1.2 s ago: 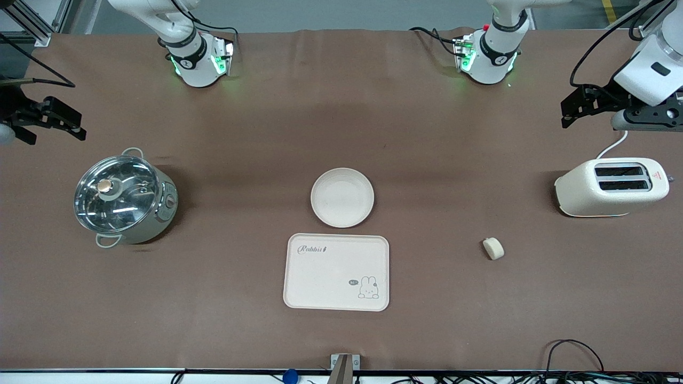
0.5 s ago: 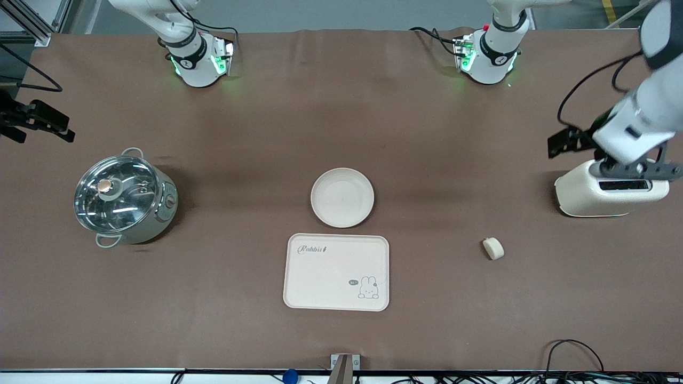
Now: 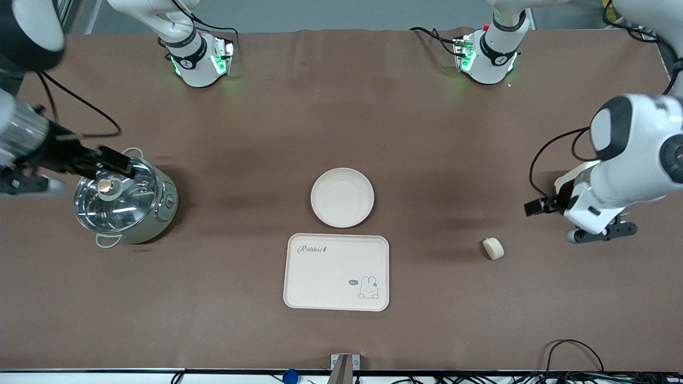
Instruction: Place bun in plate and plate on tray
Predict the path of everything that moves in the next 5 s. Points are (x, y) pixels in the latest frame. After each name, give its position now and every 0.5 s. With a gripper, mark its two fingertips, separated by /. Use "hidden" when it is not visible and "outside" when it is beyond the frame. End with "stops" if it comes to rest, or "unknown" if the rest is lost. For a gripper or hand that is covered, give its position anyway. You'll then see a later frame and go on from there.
small white bun: (493, 249) (493, 249) (493, 249) (492, 248) (444, 232) (396, 215) (363, 203) (353, 199) (353, 197) (351, 213) (344, 244)
round cream plate: (343, 197) (343, 197) (343, 197) (343, 197) (343, 197) (343, 197) (343, 197) (343, 197) (344, 199) (342, 214) (334, 244)
robot's left gripper: (528, 212)/(562, 207) (502, 248)/(528, 237) (489, 255)/(511, 243) (487, 253)/(498, 247) (445, 245)/(454, 238) (388, 219)/(396, 211) (352, 202)/(360, 192) (348, 208)/(362, 190) (386, 230)/(407, 210) (465, 225)/(496, 211) (535, 196)/(574, 188)
robot's right gripper: (97, 176)/(133, 174) (177, 209)/(208, 211) (249, 222)/(276, 224) (281, 216)/(307, 218) (303, 199)/(329, 199) (298, 193)/(324, 193) (298, 194)/(324, 194) (301, 195)/(326, 195) (310, 197)/(319, 197) (309, 200)/(310, 200) (300, 237)/(301, 237)

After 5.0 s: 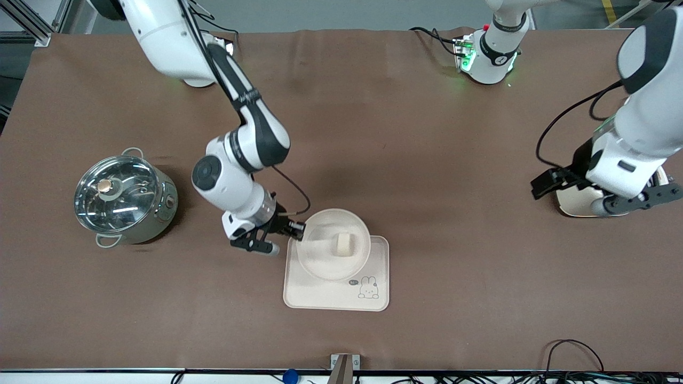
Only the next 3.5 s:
small white bun: (344, 244) (344, 257) (345, 263) stops
round cream plate: (334, 244) (334, 260) (336, 265) stops
robot's left gripper: (535, 196)/(575, 187) (573, 154)/(620, 150) (571, 143)/(616, 140) (569, 143)/(614, 140) (570, 146)/(615, 143) (570, 145)/(615, 144) (564, 136)/(609, 137) (558, 134)/(602, 135)
robot's right gripper: (300, 237)/(301, 237) (303, 252)/(304, 252) (304, 258)/(305, 258) (301, 260)/(312, 263) (267, 254)/(292, 261) (170, 247)/(200, 252) (47, 187)/(86, 191) (18, 120)/(60, 123)

